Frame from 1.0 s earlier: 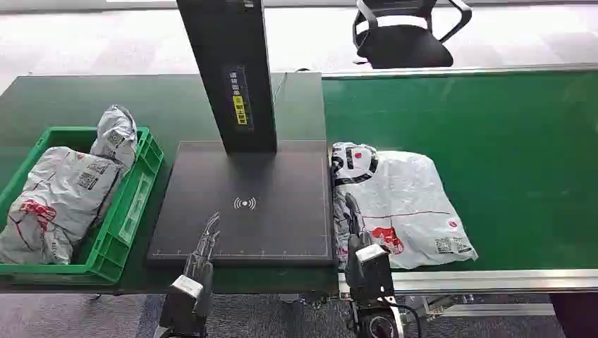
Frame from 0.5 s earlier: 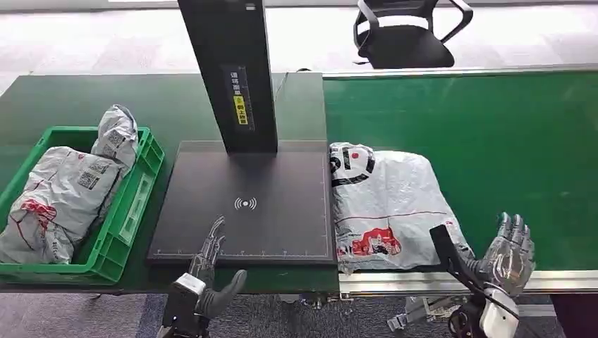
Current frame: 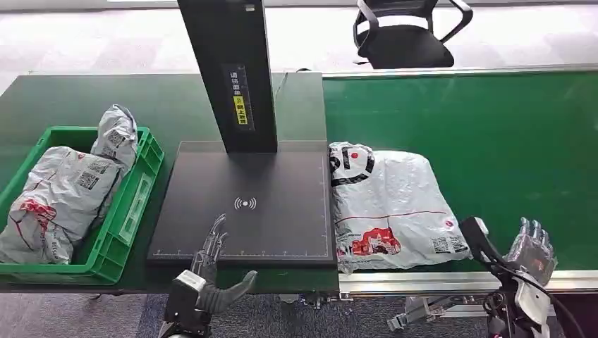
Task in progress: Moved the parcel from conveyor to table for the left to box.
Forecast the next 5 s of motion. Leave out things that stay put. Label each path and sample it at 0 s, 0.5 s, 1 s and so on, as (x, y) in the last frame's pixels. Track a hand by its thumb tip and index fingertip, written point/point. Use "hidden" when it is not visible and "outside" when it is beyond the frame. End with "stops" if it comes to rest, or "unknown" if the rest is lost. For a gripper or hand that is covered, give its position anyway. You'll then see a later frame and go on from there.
white plastic parcel with red print and black logo: (394, 209) (392, 209) (385, 208) (381, 207) (388, 201) (433, 178) (527, 114) (480, 109) (314, 149) (303, 172) (293, 196)
left robot hand: (254, 273)/(224, 215) (256, 274)/(227, 217) (259, 272)/(231, 216) (263, 270)/(235, 214) (263, 271)/(235, 217) (261, 273)/(233, 218) (255, 275)/(224, 221) (251, 273)/(219, 219) (248, 268)/(215, 215) (233, 261)/(190, 212) (218, 254)/(165, 210)
right robot hand: (477, 245)/(523, 218) (450, 235)/(489, 190) (422, 242)/(445, 202) (405, 241)/(419, 211) (415, 221)/(430, 207) (458, 208)/(478, 197) (567, 206)/(590, 190) (530, 218)/(555, 199) (367, 198)/(393, 180) (350, 210)/(375, 181) (333, 222)/(356, 183)

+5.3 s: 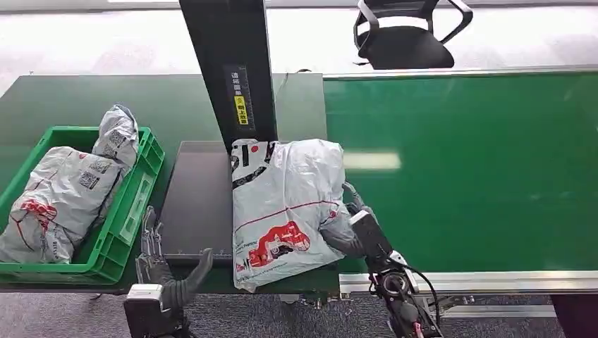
white plastic parcel with red print and black logo: (287, 210) (288, 217) (295, 217) (304, 215) (285, 203) (259, 189) (214, 173) (141, 154) (67, 135) (30, 129) (48, 143)
left robot hand: (208, 250)/(150, 208) (214, 248)/(150, 203) (257, 263)/(222, 215) (309, 282)/(313, 232) (291, 261)/(299, 220) (255, 231)/(259, 201) (206, 211)/(205, 189) (138, 207)/(130, 186) (69, 203)/(56, 184) (32, 196)/(16, 174) (42, 184)/(26, 154)
right robot hand: (323, 230)/(345, 184) (349, 223)/(367, 179) (361, 215)/(377, 173) (370, 206)/(383, 167) (374, 209)/(387, 172) (378, 216)/(390, 180) (380, 220)/(393, 185) (382, 222)/(395, 186) stops

